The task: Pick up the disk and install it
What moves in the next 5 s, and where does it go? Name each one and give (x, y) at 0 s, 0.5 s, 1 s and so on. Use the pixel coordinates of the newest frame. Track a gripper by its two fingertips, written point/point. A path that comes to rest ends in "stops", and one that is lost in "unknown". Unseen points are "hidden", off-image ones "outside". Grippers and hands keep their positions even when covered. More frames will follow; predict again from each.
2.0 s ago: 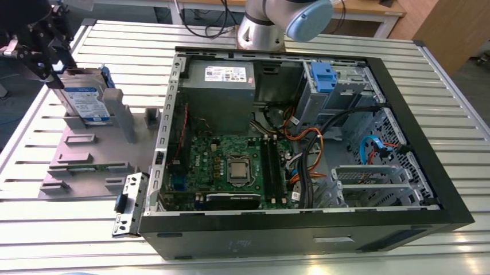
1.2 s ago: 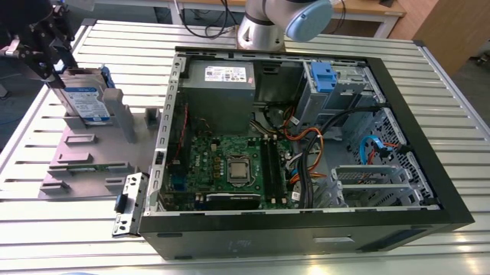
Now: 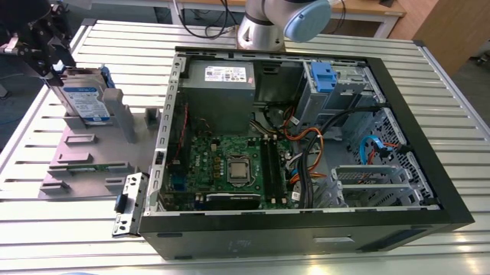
gripper: (72, 67)/(59, 85) (71, 68)/(59, 86) (71, 70)/(59, 88) (71, 71)/(60, 89) (72, 72)/(61, 89) (73, 73)/(62, 90) (73, 74)/(62, 91) stops

